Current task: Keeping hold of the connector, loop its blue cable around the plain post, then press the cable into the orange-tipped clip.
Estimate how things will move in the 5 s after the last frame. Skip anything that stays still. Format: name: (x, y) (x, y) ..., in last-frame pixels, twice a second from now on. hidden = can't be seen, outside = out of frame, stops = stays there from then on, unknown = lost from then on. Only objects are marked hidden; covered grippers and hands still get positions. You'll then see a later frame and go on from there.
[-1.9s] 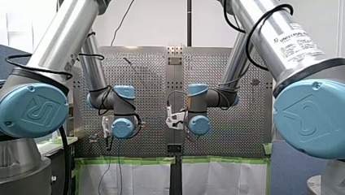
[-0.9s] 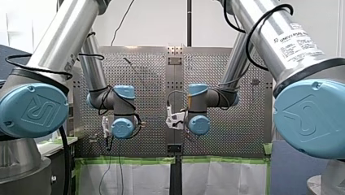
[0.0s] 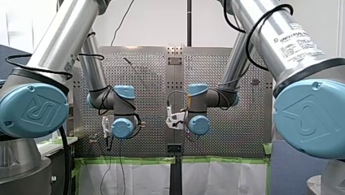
blue cable with connector: (124, 152) (123, 152) (124, 152) (124, 152) (123, 153) (122, 154) (122, 155) (120, 157) (119, 158) (116, 157) (115, 153)
robot's left gripper: (135, 119) (135, 119) (135, 119) (135, 119) (135, 119) (135, 119) (132, 127) (132, 130) (132, 130) (131, 130) (123, 127)
robot's right gripper: (185, 115) (185, 115) (185, 115) (185, 115) (185, 115) (185, 115) (185, 115) (185, 115) (177, 124) (170, 129) (177, 120)

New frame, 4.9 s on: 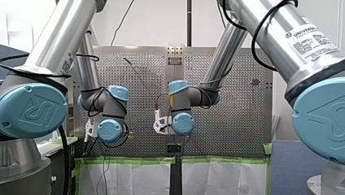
blue cable with connector: (114, 155) (118, 145) (121, 135) (116, 122) (112, 114) (111, 110) (112, 112) (114, 114) (114, 117) (114, 120) (114, 122)
robot's left gripper: (122, 130) (128, 112) (126, 94) (123, 71) (115, 47) (111, 38) (112, 45) (116, 51) (115, 55) (115, 64) (118, 69)
robot's right gripper: (178, 125) (170, 98) (167, 70) (169, 38) (171, 36) (173, 47) (176, 46) (181, 49) (182, 58) (182, 60) (183, 66)

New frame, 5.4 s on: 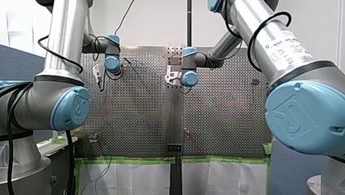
blue cable with connector: (114, 125) (119, 129) (122, 127) (123, 124) (124, 119) (128, 118) (131, 117) (135, 116) (136, 116) stops
robot's left gripper: (117, 71) (118, 73) (118, 83) stops
robot's right gripper: (181, 79) (170, 98) (171, 121) (172, 139) (177, 159) (189, 182) outside outside outside (217, 186) (215, 173)

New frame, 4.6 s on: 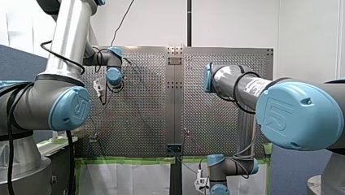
blue cable with connector: (137, 115) (137, 114) (138, 112) (138, 111) (137, 109) (136, 108) stops
robot's left gripper: (117, 85) (117, 85) (118, 85) (118, 85) (118, 85) (122, 87) (125, 90) (118, 84) (114, 62) (116, 39) (123, 50)
robot's right gripper: (216, 183) (216, 172) (219, 168) (217, 148) (216, 129) (215, 123) stops

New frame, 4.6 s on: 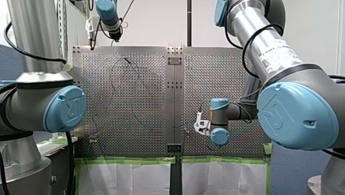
robot's left gripper: (117, 37) (124, 52) (123, 52) (122, 53) (118, 53) (119, 53) (131, 55) (144, 55) (141, 64) (141, 69) (141, 72)

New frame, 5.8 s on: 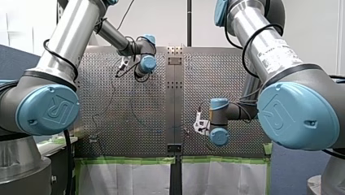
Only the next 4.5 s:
robot's left gripper: (139, 74) (137, 79) (133, 82) (136, 85) (138, 89) (134, 90) (132, 91) (127, 98) (129, 104) (130, 113)

